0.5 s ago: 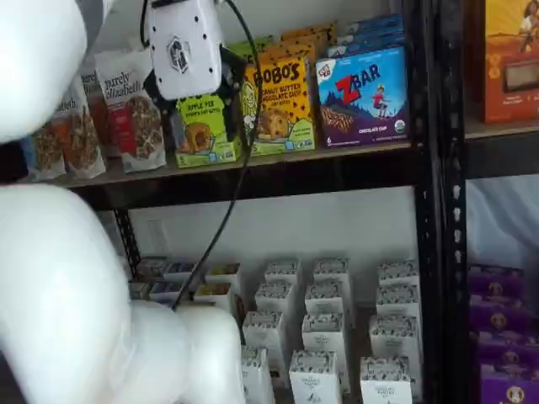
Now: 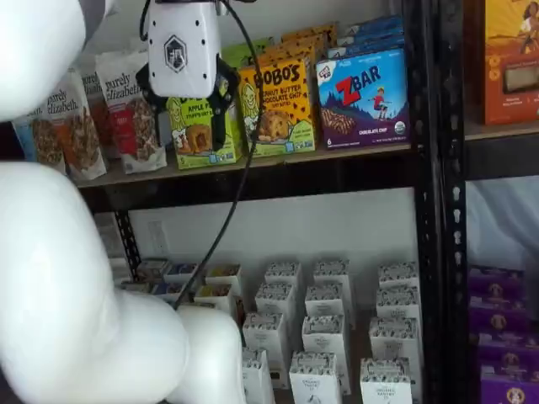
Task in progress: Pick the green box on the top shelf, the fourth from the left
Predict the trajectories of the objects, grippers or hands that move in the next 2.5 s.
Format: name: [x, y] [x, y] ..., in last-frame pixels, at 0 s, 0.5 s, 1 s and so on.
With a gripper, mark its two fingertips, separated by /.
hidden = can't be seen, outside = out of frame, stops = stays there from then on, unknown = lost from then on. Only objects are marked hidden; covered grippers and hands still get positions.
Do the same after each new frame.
white gripper with black fingers: [162, 147]/[217, 151] [160, 146]/[214, 149] [163, 146]/[216, 145] [166, 146]/[217, 144] [167, 145]/[217, 141] [167, 137]/[216, 132]

